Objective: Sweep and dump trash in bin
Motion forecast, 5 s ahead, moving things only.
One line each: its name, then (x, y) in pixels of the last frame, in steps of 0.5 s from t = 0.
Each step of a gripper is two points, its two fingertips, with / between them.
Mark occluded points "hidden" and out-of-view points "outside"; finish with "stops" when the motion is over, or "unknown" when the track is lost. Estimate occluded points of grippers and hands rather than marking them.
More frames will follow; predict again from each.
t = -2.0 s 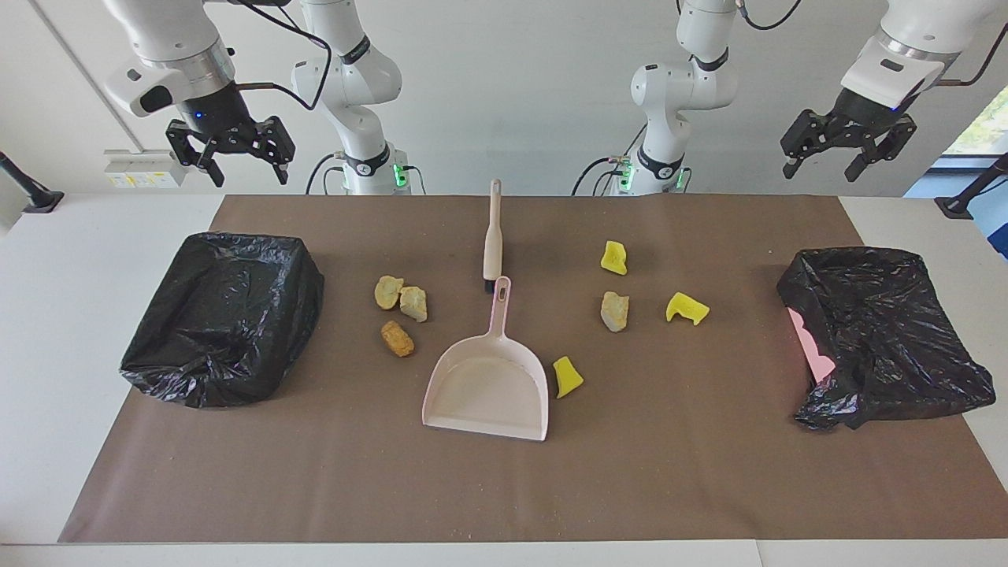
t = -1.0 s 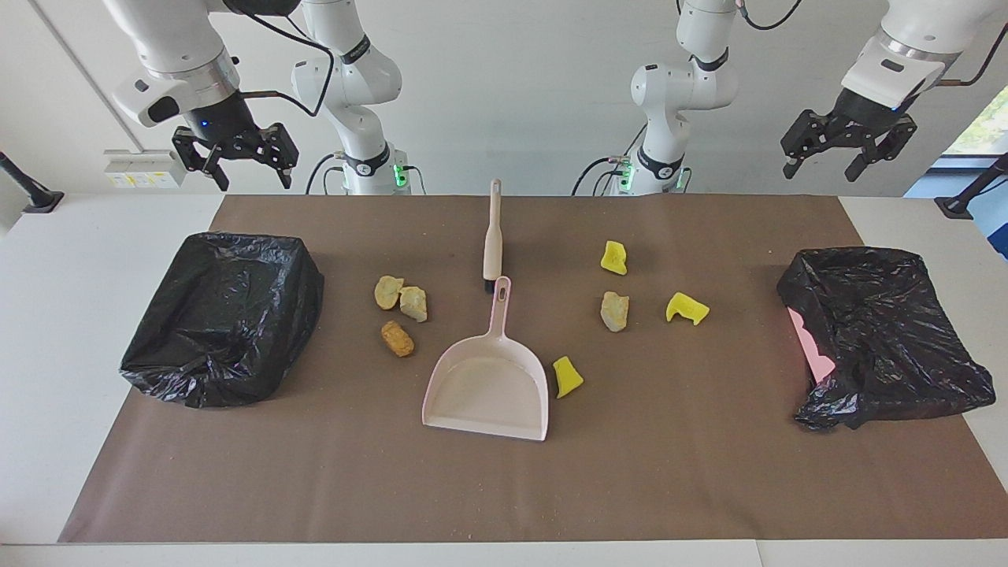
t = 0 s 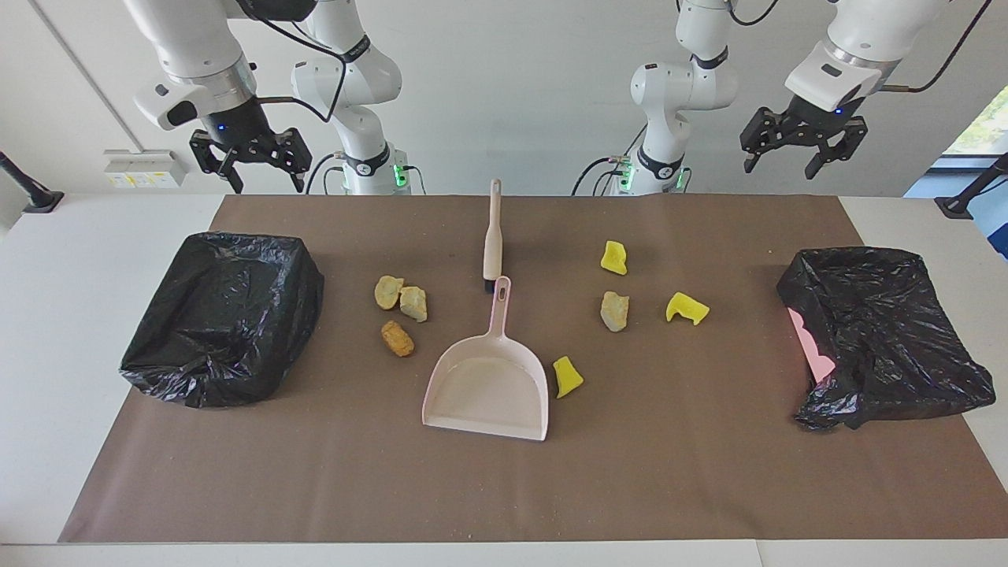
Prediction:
pink dustpan: (487, 381) (487, 381) (487, 381) (487, 381) (487, 381) (487, 381) (487, 381) (489, 381) (494, 380) (487, 353) (499, 334)
beige hand brush: (493, 243) (493, 243) (493, 243) (493, 243) hidden hidden hidden (550, 243) (639, 259) (714, 290) (722, 299)
robot's left gripper: (752, 169)/(809, 174) (671, 165)/(723, 173) (571, 178)/(615, 184) (518, 181)/(557, 187) (479, 197)/(514, 202) (477, 197)/(509, 201) (497, 202)/(507, 203) (539, 195)/(550, 194) (616, 207)/(627, 205) (683, 239)/(694, 235) (692, 249)/(702, 246)
robot's right gripper: (242, 189)/(298, 189) (305, 248)/(359, 247) (389, 299)/(437, 300) (444, 309)/(489, 309) (472, 316)/(515, 317) (473, 310)/(515, 311) (482, 306)/(508, 308) (489, 306)/(503, 307) (430, 318)/(444, 310) (408, 322)/(415, 310) (427, 321)/(431, 308)

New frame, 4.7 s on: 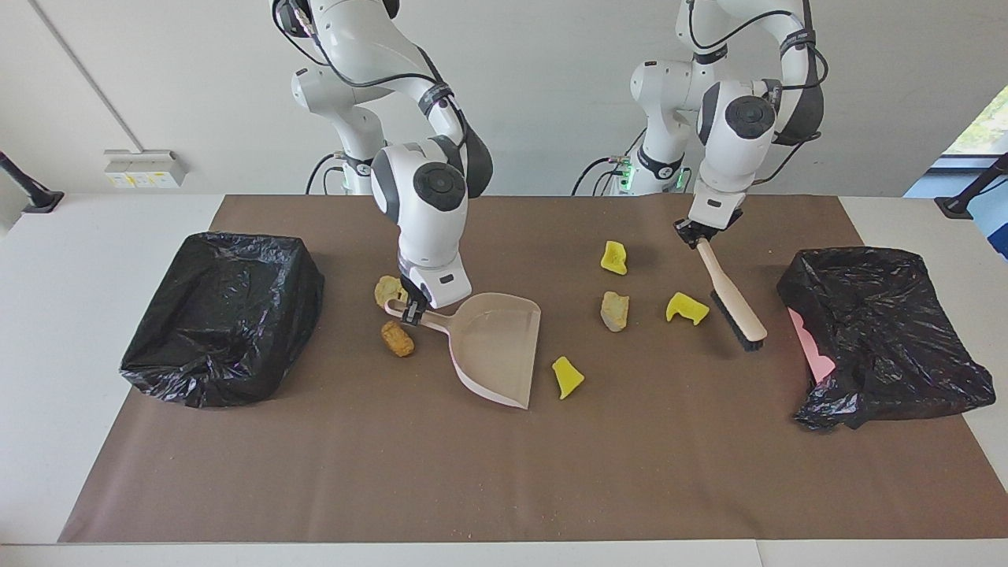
pink dustpan: (491, 342) (505, 328) (507, 329) (507, 331) (506, 329) (504, 325) (505, 322) (510, 331) (509, 320) (508, 314) (507, 310)
beige hand brush: (729, 298) (715, 299) (657, 290) (622, 288) (593, 293) (559, 307) (560, 290) (610, 256) (640, 226) (619, 241) (586, 261)
yellow sponge piece: (687, 309) (687, 309) (632, 295) (594, 292) (576, 286) (516, 314) (524, 308) (526, 318) (525, 306) (523, 299) (520, 293)
yellow sponge piece: (614, 258) (614, 258) (614, 258) (614, 258) (614, 258) (614, 258) (614, 258) (614, 258) (614, 258) (601, 275) (579, 292)
toy croissant piece: (614, 312) (614, 312) (602, 306) (573, 310) (567, 309) (496, 332) (500, 335) (498, 344) (502, 335) (504, 330) (505, 326)
robot's left gripper: (693, 246)/(704, 243) (685, 248)/(696, 245) (632, 238)/(643, 236) (599, 238)/(609, 237) (572, 239)/(582, 239) (536, 253)/(547, 253) (537, 235)/(548, 235) (579, 203)/(589, 199) (596, 181)/(604, 174) (576, 192)/(584, 186) (558, 216)/(567, 213)
robot's right gripper: (413, 323)/(418, 311) (432, 313)/(436, 300) (435, 312)/(440, 299) (433, 313)/(438, 300) (433, 312)/(438, 299) stops

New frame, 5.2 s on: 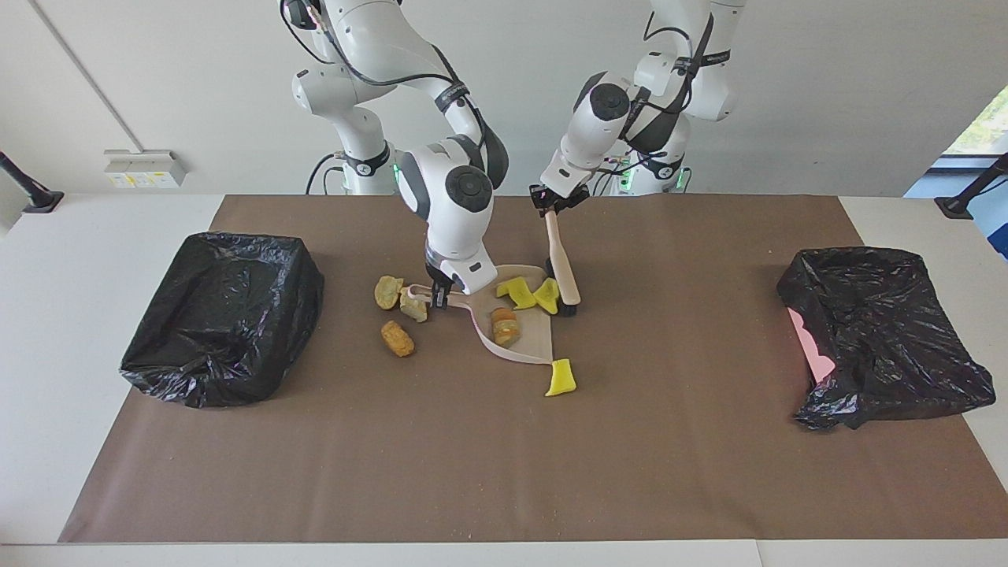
pink dustpan: (507, 310) (504, 312) (504, 321) (501, 331) (501, 332) (501, 332) (501, 332) (468, 337) (355, 321) (235, 284) (200, 277)
beige hand brush: (561, 266) (534, 275) (590, 300) (607, 337) (590, 350) (550, 325) (560, 316) (593, 287) (584, 250) (541, 213) (537, 214)
yellow sponge piece: (517, 291) (498, 296) (499, 305) (498, 312) (497, 313) (496, 313) (497, 313) (466, 316) (362, 299) (243, 264) (201, 260)
yellow sponge piece: (545, 296) (516, 302) (517, 315) (513, 322) (513, 324) (512, 324) (513, 324) (483, 330) (377, 314) (258, 276) (220, 270)
yellow sponge wedge: (561, 378) (561, 378) (561, 378) (561, 378) (549, 376) (516, 370) (510, 369) (472, 373) (351, 359) (232, 316) (215, 303)
toy croissant piece: (504, 326) (495, 329) (488, 337) (484, 346) (483, 346) (482, 346) (482, 346) (445, 349) (330, 332) (210, 298) (179, 293)
robot's left gripper: (543, 215)/(553, 215) (520, 222)/(530, 223) (574, 244)/(585, 244) (612, 286)/(624, 288) (593, 292)/(604, 295) (554, 268)/(565, 271) (553, 262)/(565, 264) (576, 230)/(588, 229) (564, 205)/(575, 203) (526, 172)/(536, 172) (522, 172)/(531, 172)
robot's right gripper: (436, 305)/(438, 293) (435, 305)/(437, 293) (432, 305)/(436, 293) (428, 305)/(435, 294) (429, 306)/(435, 294) (429, 306)/(435, 295) (429, 306)/(435, 295) (397, 304)/(406, 293) (277, 275)/(290, 264) (150, 246)/(163, 234) (96, 254)/(106, 241)

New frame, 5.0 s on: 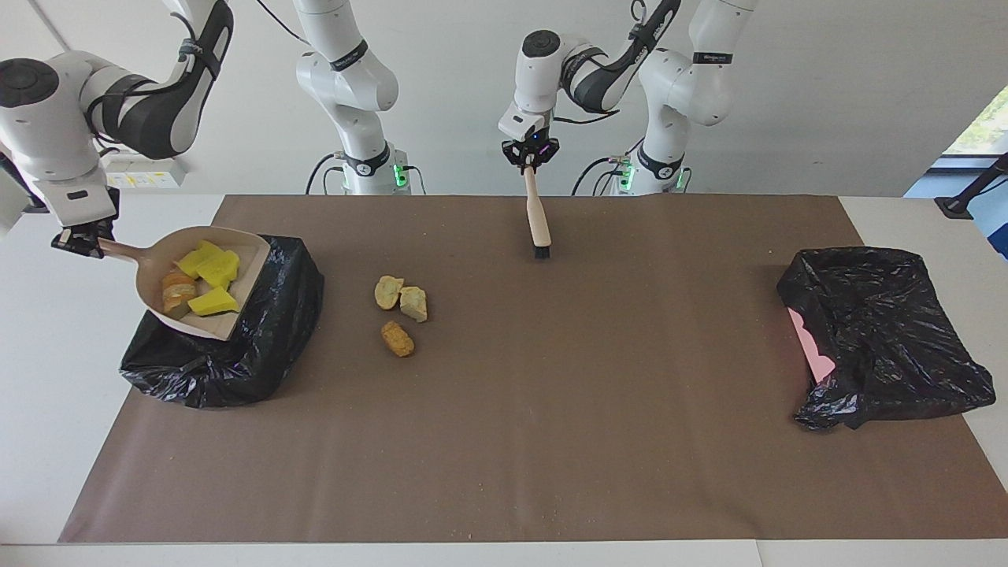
pink dustpan: (198, 277) (177, 268) (167, 266) (158, 272) (157, 273) (157, 262) (155, 227) (210, 218) (302, 255) (390, 299) (456, 345)
yellow sponge piece: (200, 260) (183, 249) (177, 249) (169, 253) (179, 252) (207, 248) (216, 244) (199, 262) stops
yellow sponge piece: (219, 269) (207, 257) (200, 258) (193, 264) (201, 265) (222, 269) (225, 269) (218, 273) stops
yellow sponge wedge: (214, 302) (214, 290) (223, 290) (233, 300) stops
toy croissant piece: (178, 293) (169, 284) (181, 288) (180, 296) (191, 298) (206, 298) (209, 299) (198, 309) stops
robot's left gripper: (522, 172)/(531, 172) (521, 177)/(531, 177) (522, 179)/(532, 179) (531, 193)/(565, 191) (586, 213)/(631, 215) (648, 214)/(700, 219) (734, 168)/(792, 173) (756, 172)/(814, 176) (767, 169)/(824, 171) (760, 164)/(817, 168) (760, 163)/(817, 167)
robot's right gripper: (96, 255)/(105, 242) (72, 261)/(76, 247) (63, 264)/(63, 249) (50, 258)/(53, 243) (60, 244)/(63, 229) (67, 226)/(71, 210) (56, 177)/(62, 162) (108, 161)/(115, 148) (209, 198)/(220, 188) (322, 231)/(337, 225) (429, 269)/(445, 267)

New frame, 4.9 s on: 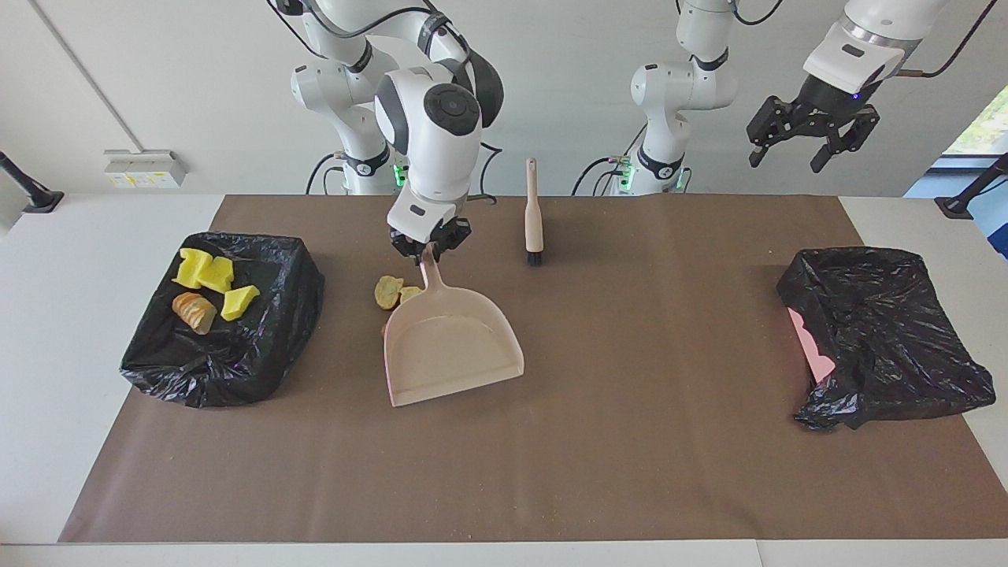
pink dustpan: (449, 340) (503, 377) (536, 391) (544, 395) (545, 395) (545, 395) (545, 395) (545, 395) (545, 395) (548, 398) (552, 403)
beige hand brush: (534, 219) (534, 219) hidden hidden (534, 219) (534, 219) (534, 219) (534, 219) (534, 222) (473, 234) (405, 257)
robot's left gripper: (758, 163)/(815, 167) (771, 164)/(827, 167) (770, 164)/(827, 166) (770, 165)/(826, 166) (768, 161)/(825, 162) (757, 175)/(815, 177) (651, 238)/(705, 248) (564, 295)/(611, 304) (538, 313)/(582, 321) (537, 322)/(572, 327) (554, 333)/(569, 335)
robot's right gripper: (420, 264)/(436, 261) (501, 304)/(516, 305) (536, 315)/(550, 316) (541, 315)/(565, 316) (517, 250)/(563, 249) (514, 188)/(555, 184) (517, 182)/(552, 178) (516, 185)/(544, 183) (524, 187)/(534, 186) (489, 183)/(499, 182) (399, 211)/(411, 212)

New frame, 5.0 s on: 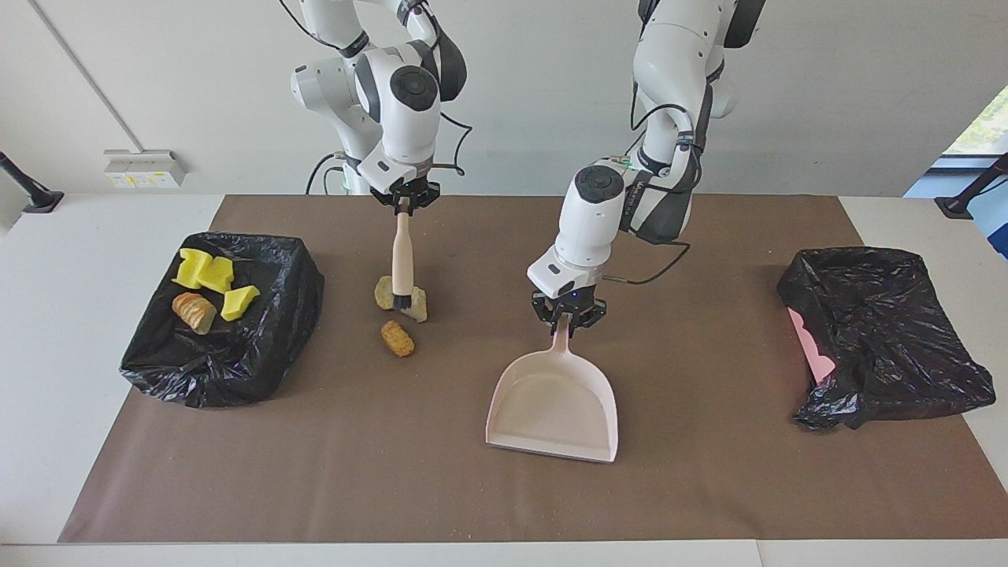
pink dustpan: (553, 403) (547, 370) (534, 340) (520, 317) (512, 299) (513, 296) (518, 299) (522, 303) (523, 304) (536, 311) (576, 321)
beige hand brush: (402, 258) (356, 286) (364, 294) (387, 292) (432, 283) (479, 269) (406, 311) (423, 326) (477, 309) (474, 291) (474, 258)
pale yellow food scrap: (387, 291) (387, 291) (392, 291) (411, 288) (454, 284) (497, 275) (494, 278) (495, 282) (505, 281) (521, 287) (559, 296)
pale yellow food scrap: (413, 302) (413, 302) (416, 303) (430, 304) (458, 307) (506, 297) (510, 298) (514, 301) (529, 300) (546, 306) (587, 317)
orange-brown nugget: (397, 339) (397, 339) (400, 339) (410, 339) (431, 341) (433, 342) (433, 342) (454, 336) (510, 325) (540, 329) (580, 340)
robot's left gripper: (554, 333)/(569, 335) (582, 309)/(595, 316) (580, 294)/(588, 305) (568, 279)/(573, 290) (567, 272)/(571, 283) (568, 271)/(573, 282) (571, 272)/(577, 282) (575, 271)/(581, 281) (575, 271)/(581, 281) (587, 277)/(594, 287) (647, 285)/(655, 296)
robot's right gripper: (397, 212)/(409, 213) (350, 241)/(362, 242) (355, 248)/(366, 248) (369, 250)/(380, 250) (429, 242)/(439, 241) (475, 224)/(485, 222) (389, 262)/(401, 261) (390, 288)/(402, 285) (468, 259)/(478, 255) (461, 253)/(472, 251) (473, 207)/(484, 207)

